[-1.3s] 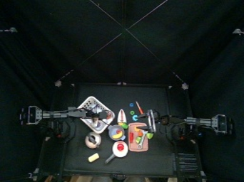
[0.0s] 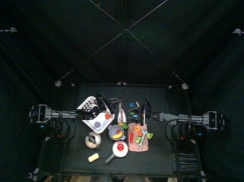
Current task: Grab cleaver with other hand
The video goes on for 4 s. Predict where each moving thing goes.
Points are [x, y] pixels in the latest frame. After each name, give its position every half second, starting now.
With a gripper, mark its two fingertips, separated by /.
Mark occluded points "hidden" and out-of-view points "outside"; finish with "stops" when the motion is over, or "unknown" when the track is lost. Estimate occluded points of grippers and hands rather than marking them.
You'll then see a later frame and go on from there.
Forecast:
toy cleaver with dark handle: [120, 104] [122, 105] [125, 106] [126, 106] [126, 107] [127, 107] [128, 106] stops
left gripper: [121, 99]/[122, 101] [121, 100]/[122, 101] [122, 100]/[124, 102] [124, 101]/[125, 103] [124, 101]/[125, 103] [125, 101]/[126, 103] [126, 101]/[127, 103] stops
right gripper: [128, 110]/[133, 118] [133, 109]/[136, 117] [139, 108]/[139, 116] [140, 108]/[139, 117] [137, 109]/[136, 117] [135, 108]/[134, 117] [133, 108]/[132, 116] [133, 107]/[131, 114] [132, 108]/[131, 111]

